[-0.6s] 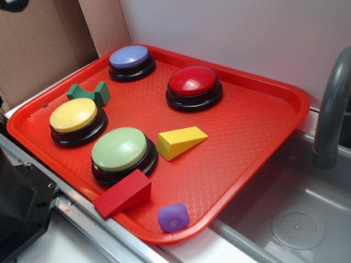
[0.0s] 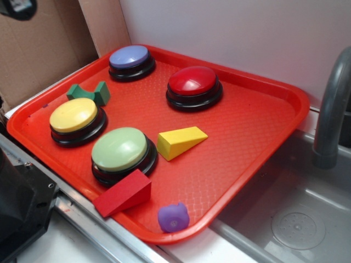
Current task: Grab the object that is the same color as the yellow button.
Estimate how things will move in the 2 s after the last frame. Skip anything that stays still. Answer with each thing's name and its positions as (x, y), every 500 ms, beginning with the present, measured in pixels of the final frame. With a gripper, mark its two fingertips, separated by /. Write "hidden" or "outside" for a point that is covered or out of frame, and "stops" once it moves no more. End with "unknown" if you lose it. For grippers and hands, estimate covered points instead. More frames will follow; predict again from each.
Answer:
robot's right gripper: (5, 9)/(30, 18) (104, 33)/(126, 53) (148, 84)/(171, 104) (163, 122)/(186, 143) (168, 137)/(191, 156)

